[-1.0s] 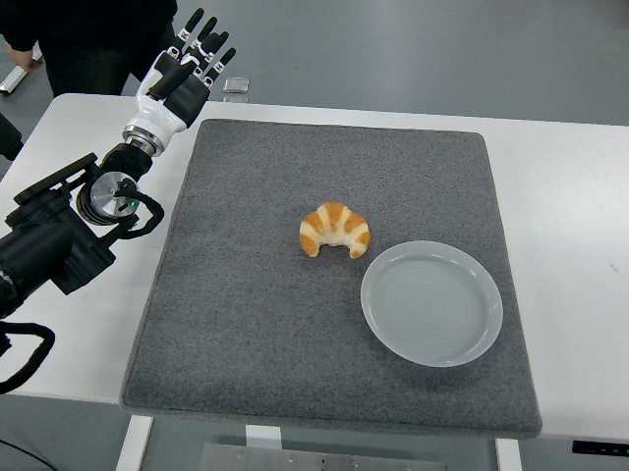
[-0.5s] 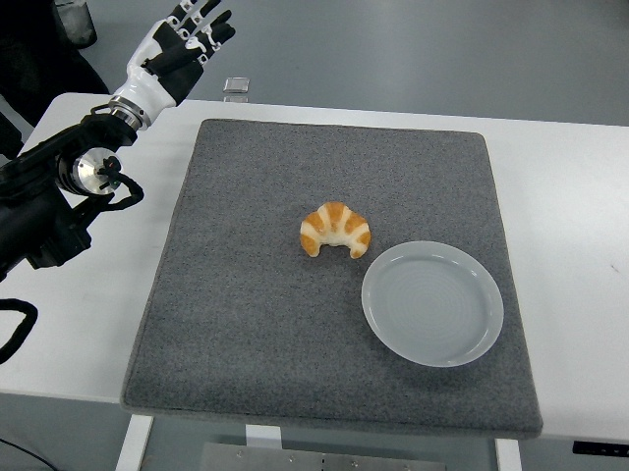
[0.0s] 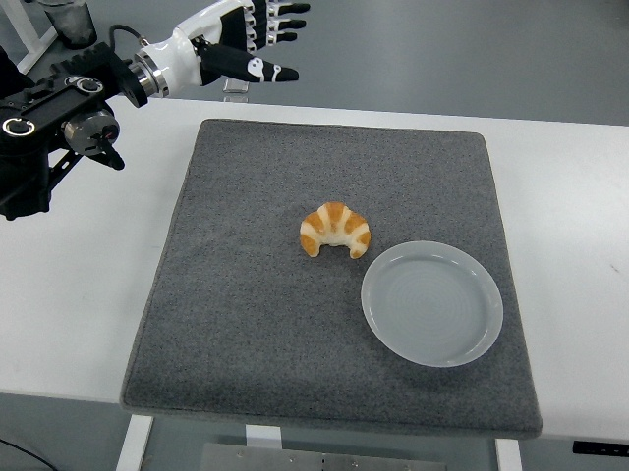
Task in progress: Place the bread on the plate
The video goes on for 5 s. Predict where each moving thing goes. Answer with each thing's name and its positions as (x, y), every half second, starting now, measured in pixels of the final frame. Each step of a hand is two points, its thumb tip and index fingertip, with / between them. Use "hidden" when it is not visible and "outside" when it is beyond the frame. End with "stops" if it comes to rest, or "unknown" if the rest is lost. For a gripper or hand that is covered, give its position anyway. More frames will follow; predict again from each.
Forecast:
croissant bread: (335, 229) (335, 229) (335, 229) (335, 229) (335, 229) (334, 230) (328, 232) (334, 206) (373, 94) (438, 131) (443, 223)
black and white robot hand: (298, 76)/(309, 8) (304, 182)/(349, 118) (329, 233)/(386, 179) (328, 245)/(383, 195) (331, 248)/(382, 201) (333, 250)/(374, 219) (334, 248)/(363, 231) (345, 218)/(370, 205) (386, 109)/(415, 88) (449, 149)/(491, 132) (451, 241)/(493, 233)

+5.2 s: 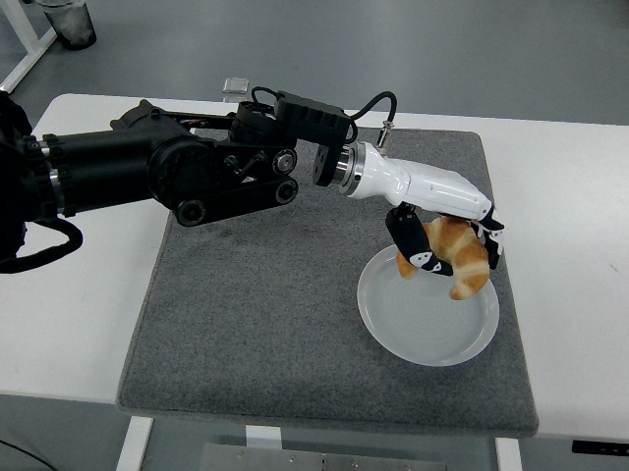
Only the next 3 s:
croissant bread: (445, 255) (410, 287) (396, 294) (401, 293) stops
black and white robot hand: (452, 272)/(493, 268) (415, 302)/(452, 301) (401, 309)/(437, 308) (399, 311)/(448, 302) (416, 291)/(503, 245) (456, 98)/(486, 3) (250, 7)/(265, 0)

